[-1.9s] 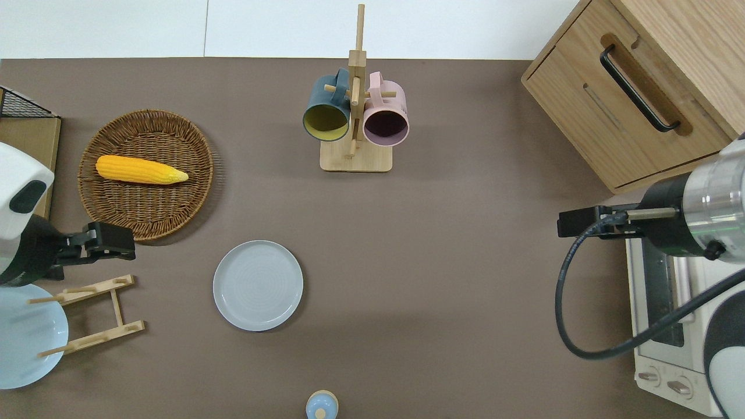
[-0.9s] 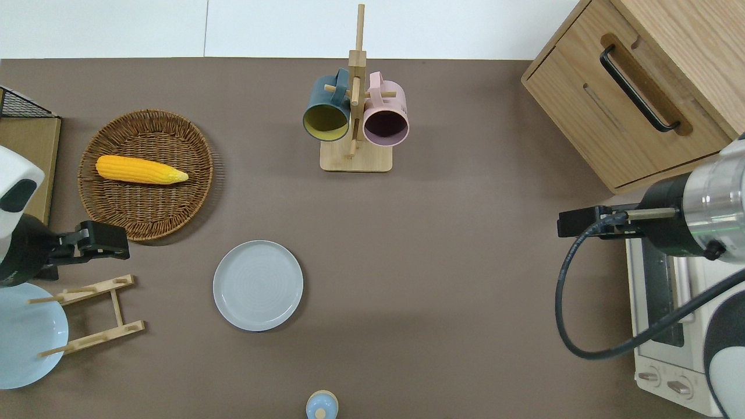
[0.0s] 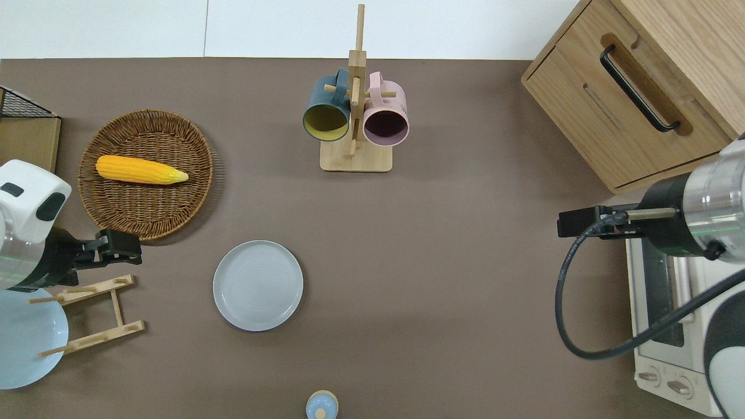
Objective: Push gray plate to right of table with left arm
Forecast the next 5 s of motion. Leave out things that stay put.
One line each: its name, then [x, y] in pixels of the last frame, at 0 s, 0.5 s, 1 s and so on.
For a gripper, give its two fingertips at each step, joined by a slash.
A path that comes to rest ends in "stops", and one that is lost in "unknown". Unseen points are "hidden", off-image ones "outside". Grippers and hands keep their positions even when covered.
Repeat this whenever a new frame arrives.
gray plate: [258, 285] [258, 285] [258, 285] [258, 285] [258, 285] [258, 285] [258, 285] [270, 283] [281, 282] [298, 282] [324, 285]
robot's left gripper: [137, 259]/[78, 279] [166, 267]/[115, 285] [190, 279]/[145, 296] [217, 285]/[178, 302] [223, 284]/[185, 300] [233, 288]/[198, 301] [232, 291]/[209, 299] [229, 294]/[226, 295] [242, 294]/[240, 294] [259, 297]/[257, 297] [287, 300]/[286, 301]

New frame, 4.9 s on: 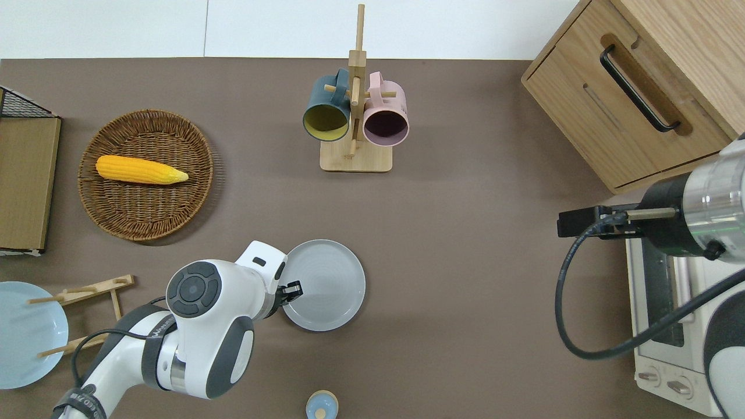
gray plate: [321, 285] [338, 287] [353, 289] [371, 288] [389, 288] [405, 288] [414, 289] [423, 289] stops
robot's left gripper: [284, 300]/[282, 301] [301, 301]/[299, 302] [315, 305]/[314, 305] [331, 305]/[329, 306] [355, 305]/[353, 306] [369, 307]/[367, 308] [377, 305]/[375, 306] [388, 309]/[386, 310] [399, 299]/[382, 308] [405, 294]/[368, 311] [374, 280]/[333, 297]

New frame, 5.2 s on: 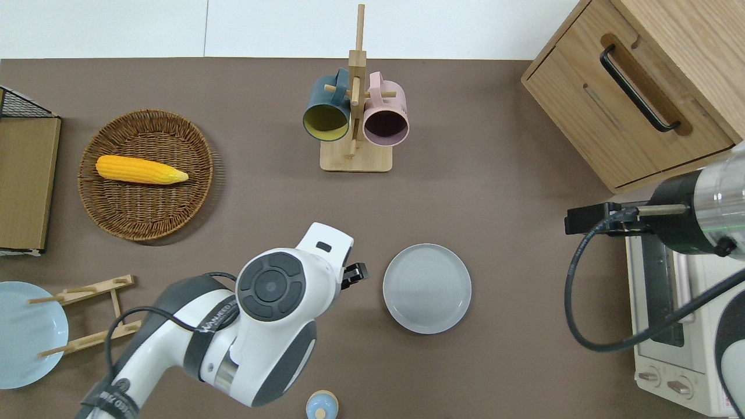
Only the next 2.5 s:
robot's left gripper: [354, 278]/[311, 295] [278, 267]/[231, 283] [208, 263]/[157, 279] [152, 258]/[96, 275] [127, 245]/[66, 263] [118, 230]/[56, 249]

